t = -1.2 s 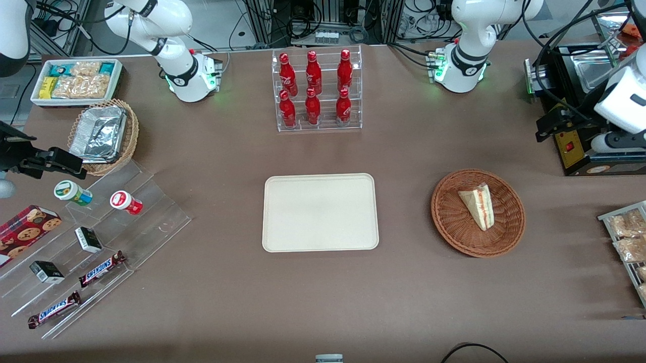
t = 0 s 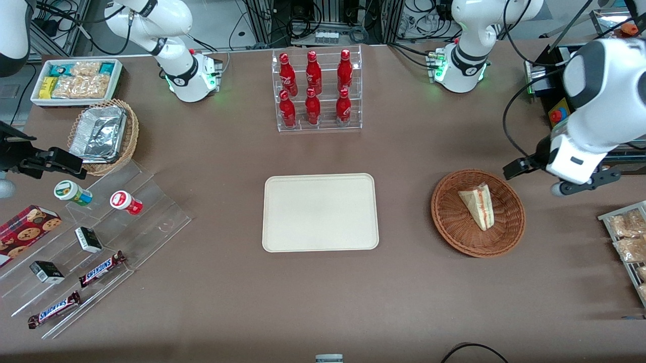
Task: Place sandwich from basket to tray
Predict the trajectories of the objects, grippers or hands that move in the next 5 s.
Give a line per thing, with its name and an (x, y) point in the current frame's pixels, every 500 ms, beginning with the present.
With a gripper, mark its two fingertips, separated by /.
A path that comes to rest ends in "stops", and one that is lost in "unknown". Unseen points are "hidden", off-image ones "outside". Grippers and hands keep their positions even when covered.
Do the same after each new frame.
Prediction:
wrapped triangular sandwich: (478, 206) (478, 206) (478, 206) (478, 206) (478, 206) (478, 206) (475, 205) (450, 203) (426, 201) (392, 205) (361, 211)
gripper: (508, 176)/(539, 167) (489, 188)/(516, 177) (479, 187)/(505, 177) (467, 194)/(492, 185) (464, 198)/(488, 189) (467, 199)/(481, 193) (474, 192)/(481, 190) (467, 176)/(472, 176) (427, 180)/(433, 179) (380, 186)/(385, 186) (358, 194)/(362, 194)

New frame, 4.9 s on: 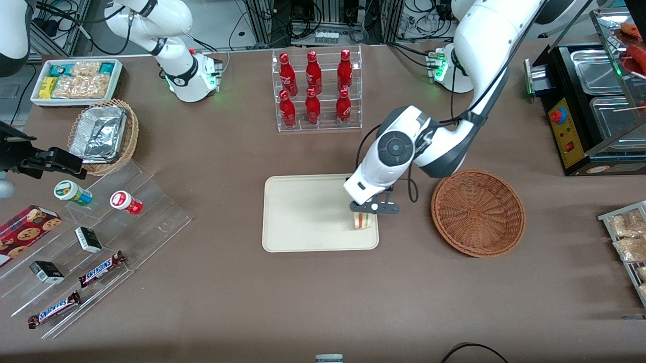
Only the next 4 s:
wrapped triangular sandwich: (362, 210) (355, 213) (347, 217) stops
gripper: (362, 192)/(366, 193) (347, 199)/(352, 199) (345, 205)/(350, 206) (341, 206)/(353, 207) (338, 217)/(367, 219) (374, 224)/(407, 222) (439, 214)/(475, 209) (500, 181)/(541, 176) (531, 134)/(574, 129)

